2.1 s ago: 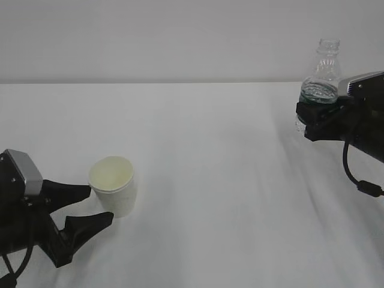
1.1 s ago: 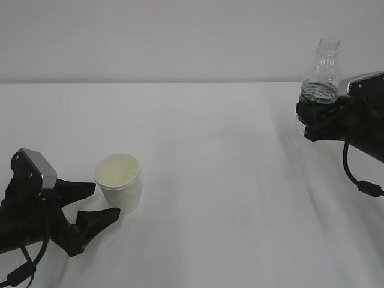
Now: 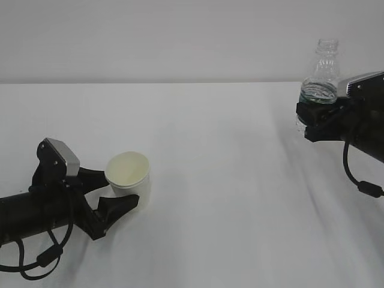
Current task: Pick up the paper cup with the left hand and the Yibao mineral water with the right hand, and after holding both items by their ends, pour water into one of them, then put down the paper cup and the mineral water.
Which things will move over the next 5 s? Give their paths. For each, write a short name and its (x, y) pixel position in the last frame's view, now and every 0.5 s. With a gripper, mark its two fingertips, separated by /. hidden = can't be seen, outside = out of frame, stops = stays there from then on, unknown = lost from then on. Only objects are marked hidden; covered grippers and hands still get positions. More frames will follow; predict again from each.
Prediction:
white paper cup: (129, 181) (131, 181) (140, 179) (141, 179) (141, 179) (141, 177) (142, 175) (143, 174) stops
robot's left gripper: (116, 180)/(135, 199) (119, 181)/(137, 200) (130, 170)/(148, 191) (132, 184)/(149, 204) (132, 182)/(150, 202) (135, 173)/(153, 192) (140, 169)/(157, 187) (141, 170)/(155, 185) stops

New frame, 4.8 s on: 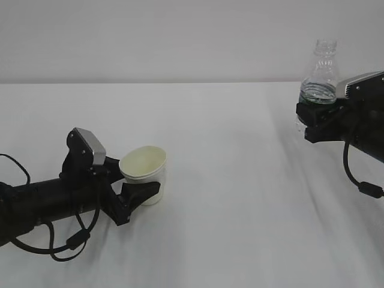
white paper cup: (145, 174) (147, 172) (150, 171) (154, 172) (156, 165) (164, 173) (172, 181) (183, 188) (195, 195) (205, 189) (211, 173)
clear water bottle with green label: (318, 91) (317, 87) (316, 84) (314, 84) (312, 82) (309, 81) (307, 80) (305, 82) (302, 85) stops
robot's left gripper: (142, 170)/(156, 185) (146, 171)/(159, 187) (150, 165)/(162, 180) (154, 162)/(165, 179) (156, 159)/(167, 177) (174, 177)/(183, 199) (175, 177)/(184, 199) (180, 181)/(188, 204) (192, 182)/(200, 207) (204, 180)/(212, 207) (209, 167)/(218, 192)
robot's right gripper: (300, 109)/(321, 101) (301, 103)/(322, 95) (301, 102)/(321, 93) (296, 102)/(315, 91) (293, 104)/(312, 92) (294, 99)/(312, 87) (289, 105)/(306, 90) (289, 106)/(305, 90) (287, 111)/(302, 93) (287, 112)/(302, 93) (289, 111)/(303, 90)

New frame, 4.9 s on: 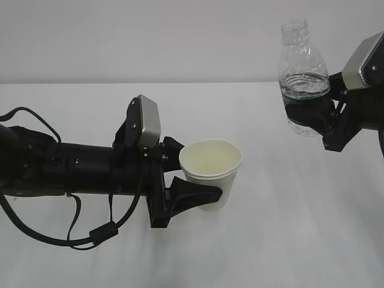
white paper cup: (211, 173) (216, 177) (219, 181) (219, 181) (220, 181) (220, 182) (220, 182) (220, 182) (223, 183) stops
clear water bottle with green label: (304, 83) (290, 92) (293, 92) (290, 100) (290, 101) (289, 103) (289, 103) (289, 105) (288, 107) (287, 111) (285, 117)
robot's left gripper: (209, 166)/(218, 191) (214, 170)/(223, 196) (216, 174)/(225, 200) (216, 174)/(225, 200) (217, 174)/(226, 200) (218, 175)/(226, 201) (218, 175)/(226, 201) (218, 175)/(226, 201) (221, 175)/(228, 202) stops
robot's right gripper: (289, 110)/(304, 90) (277, 121)/(289, 99) (283, 120)/(295, 97) (284, 128)/(294, 103) (284, 129)/(294, 103) (285, 130)/(293, 104) (285, 130)/(293, 104) (285, 132)/(292, 105) (286, 134)/(292, 107) (285, 135)/(289, 107) (283, 140)/(285, 111)

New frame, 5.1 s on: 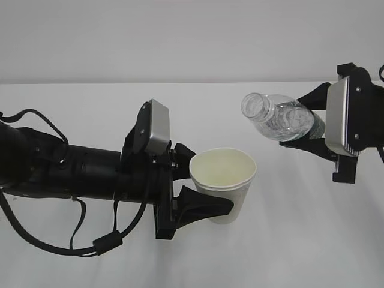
white paper cup: (223, 184) (225, 188) (231, 189) (236, 189) stops
clear water bottle with green label: (285, 118) (285, 121) (285, 122) (285, 123) (286, 125) (287, 127) (288, 126) (288, 126) (285, 127) (283, 129) (284, 131)
robot's left gripper: (222, 176)/(229, 203) (224, 180)/(230, 209) (234, 181)/(239, 211) stops
robot's right gripper: (283, 140)/(285, 111) (284, 141)/(285, 111) (285, 141)/(285, 111) (286, 141)/(286, 111) (289, 141)/(288, 111) (289, 141)/(287, 111) (290, 140)/(287, 110) (292, 135)/(289, 105) (286, 136)/(282, 107) stops

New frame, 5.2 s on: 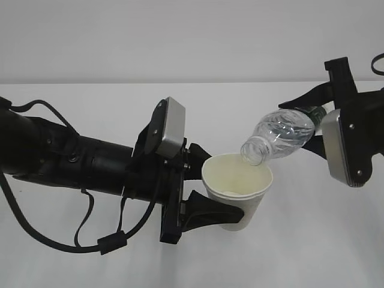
white paper cup: (237, 190) (237, 191) (236, 194) (236, 196) (236, 198) (236, 199) stops
clear water bottle with green label: (284, 132) (286, 128) (289, 122) (289, 124) (289, 125) (289, 123) (289, 124) (286, 128) stops
robot's left gripper: (235, 181)/(240, 212) (235, 182)/(239, 213) (235, 185)/(239, 217) (235, 187)/(239, 218) (235, 189)/(238, 220) (235, 189)/(239, 220) (234, 192)/(236, 224) stops
robot's right gripper: (288, 136)/(282, 107) (290, 131)/(284, 102) (291, 127)/(285, 97) (292, 127)/(285, 98) (292, 128)/(285, 99) (293, 125)/(285, 96) (293, 126)/(285, 97) (286, 129)/(276, 101) (286, 127)/(277, 99) stops

